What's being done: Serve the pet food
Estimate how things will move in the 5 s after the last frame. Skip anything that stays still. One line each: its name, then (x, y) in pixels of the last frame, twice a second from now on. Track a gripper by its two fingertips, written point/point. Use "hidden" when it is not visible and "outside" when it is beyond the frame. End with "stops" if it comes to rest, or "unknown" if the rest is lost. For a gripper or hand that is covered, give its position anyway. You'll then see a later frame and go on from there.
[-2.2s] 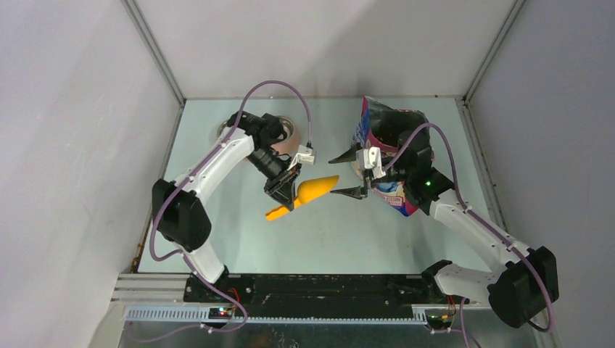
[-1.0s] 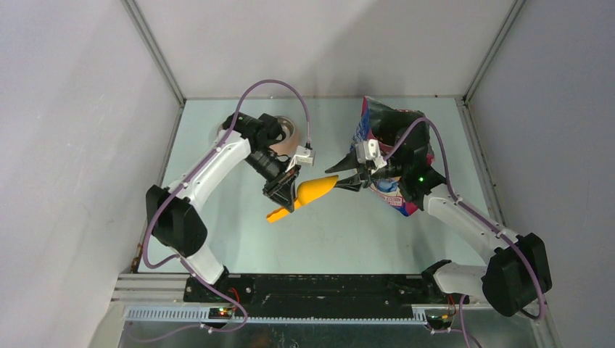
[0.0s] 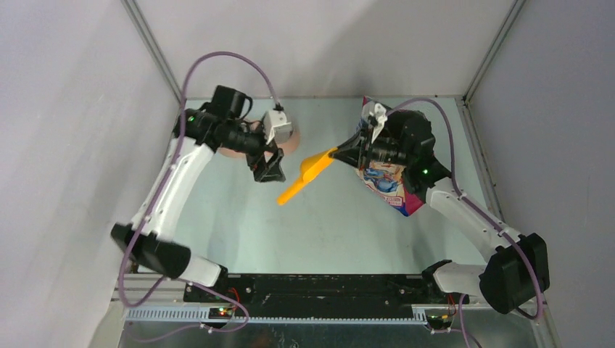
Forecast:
yellow plastic scoop: (309, 172) (324, 134) (327, 130) (327, 134) (330, 144) (333, 155) (332, 170) (333, 174) (331, 176) (331, 162) (337, 128)
robot's left gripper: (279, 154)/(286, 178) (258, 117)/(280, 144) (289, 140)/(300, 165) (300, 146)/(307, 165) (306, 155)/(307, 160) (308, 174)/(309, 177) (309, 185)/(309, 188) (307, 188)/(308, 192) (305, 189)/(306, 193) (303, 185)/(303, 189) (297, 159)/(303, 182)
robot's right gripper: (329, 153)/(329, 152) (351, 119)/(351, 119) (354, 117)/(354, 117) (354, 119)/(354, 119) (354, 122)/(356, 120) (354, 157)/(363, 126) (348, 187)/(348, 154) (349, 185)/(352, 151) (349, 174)/(354, 149) (346, 165)/(347, 159) (351, 137)/(352, 136)

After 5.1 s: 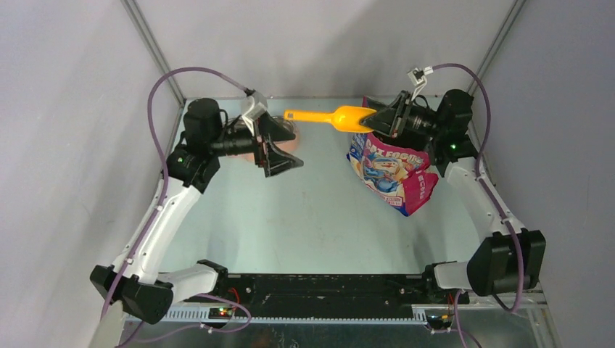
yellow plastic scoop: (339, 118) (342, 119) (336, 129) (327, 139) (325, 139) (322, 137) (315, 135) (307, 137) stops
robot's left gripper: (296, 137)/(304, 161) (298, 137)/(305, 140) (298, 136)/(304, 137) (304, 149)/(309, 152) (305, 150)/(309, 152) (295, 141)/(299, 144) (286, 137)/(291, 140) stops
robot's right gripper: (360, 121)/(360, 121) (366, 121)/(367, 121) (353, 133)/(354, 133) (348, 138)/(348, 137) (346, 138)/(346, 137) (344, 137)/(344, 137) (334, 138)/(334, 137) (329, 138)/(330, 137) stops

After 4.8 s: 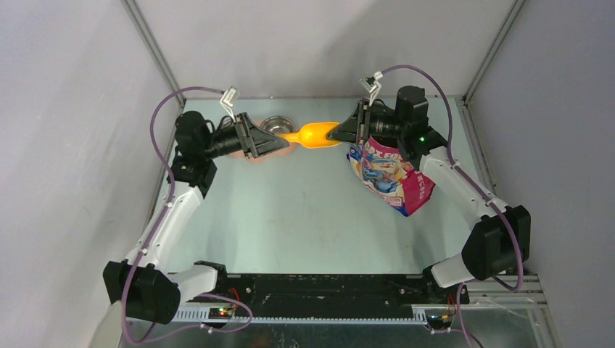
yellow plastic scoop: (305, 136) (306, 137) (307, 138) (307, 138) (307, 138) (307, 138) (309, 138) (307, 145) (293, 149) (284, 152) (279, 153)
robot's left gripper: (286, 141)/(289, 143) (286, 142)/(289, 143) (286, 142)/(289, 145) (286, 142)/(289, 145) (287, 143)/(289, 144) (287, 143)/(288, 144) (287, 142)/(288, 143) (286, 147)/(287, 149) (278, 154)/(280, 156) (262, 161)/(265, 163) (260, 160)/(263, 163)
robot's right gripper: (327, 135)/(327, 135) (328, 136)/(328, 136) (329, 136)/(329, 136) (328, 138)/(329, 137) (328, 137)/(328, 137) (328, 137)/(328, 137) (343, 127)/(346, 124) (388, 104)/(396, 96) (404, 121)/(418, 114) (409, 123)/(422, 116) (399, 127)/(416, 118)

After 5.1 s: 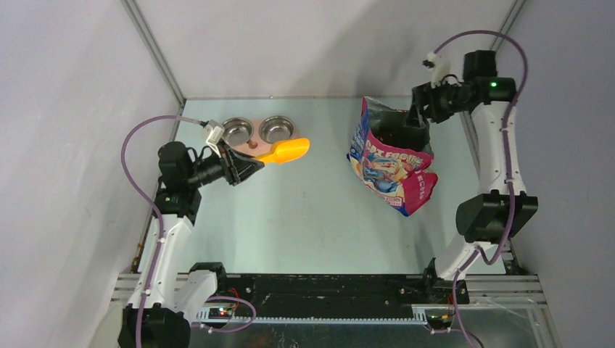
yellow plastic scoop: (278, 154) (278, 152) (278, 153) (278, 153) (278, 153) (278, 152) (277, 150) (279, 145) (296, 135) (303, 139) (302, 152)
pink pet food bag: (391, 158) (391, 158) (391, 158) (391, 157) (391, 157) (395, 156) (407, 155) (407, 153) (378, 156) (370, 160) (363, 168)
robot's left gripper: (260, 160)/(263, 163) (260, 158)/(263, 161) (260, 160)/(263, 162) (260, 160)/(263, 162) (260, 160)/(263, 162) (260, 158)/(263, 161) (260, 158)/(263, 160) (261, 150)/(264, 152) (284, 141)/(287, 143) (289, 134)/(293, 136) (288, 157)/(292, 158)
robot's right gripper: (404, 124)/(421, 116) (427, 115)/(435, 115) (424, 121)/(426, 125) (411, 126)/(413, 129) (403, 133)/(403, 133) (417, 119)/(417, 119) (442, 110)/(442, 110) (411, 118)/(411, 118) (368, 128)/(368, 128) (345, 136)/(345, 136) (339, 143)/(339, 143)

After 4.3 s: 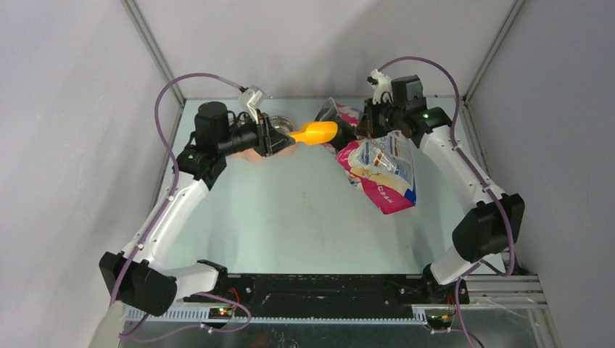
yellow plastic scoop: (304, 135) (302, 148) (301, 161) (320, 163) (344, 162) (341, 160) (325, 155) (317, 150) stops
pink pet food bag: (372, 158) (365, 166) (358, 174) (357, 173) (367, 170) (368, 169) (367, 168) (366, 168) (363, 170) stops
robot's left gripper: (291, 138)/(295, 140) (288, 148)/(292, 149) (293, 163)/(297, 162) (313, 168)/(317, 167) (330, 169)/(333, 168) (330, 162)/(332, 161) (308, 158)/(309, 156) (300, 152)/(299, 149) stops
robot's right gripper: (354, 132)/(354, 132) (340, 141)/(340, 141) (332, 159)/(332, 159) (330, 158)/(330, 158) (344, 150)/(344, 150) (353, 146)/(353, 146) (356, 144)/(356, 144) (354, 146)/(354, 146) (342, 151)/(342, 151) (332, 156)/(332, 156) (328, 158)/(328, 158)

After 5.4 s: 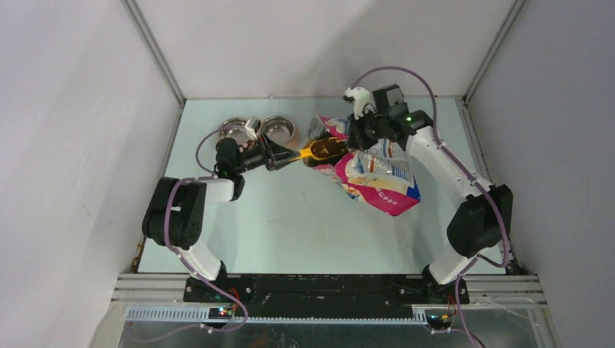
yellow plastic scoop: (316, 150) (315, 149) (316, 146) (316, 143) (313, 141) (308, 136) (289, 129) (262, 123) (244, 124) (232, 128) (225, 131)
robot's left gripper: (300, 156)/(300, 154) (300, 154)/(300, 152) (298, 151)/(299, 149) (298, 149)/(298, 147) (294, 148)/(293, 146) (288, 143)/(288, 141) (273, 137)/(272, 135) (245, 131)/(245, 129) (228, 135)/(227, 132) (219, 139)/(218, 136) (214, 142)/(214, 139)
robot's right gripper: (348, 145)/(348, 145) (354, 143)/(354, 143) (353, 143)/(353, 143) (356, 142)/(356, 142) (363, 139)/(363, 139) stops

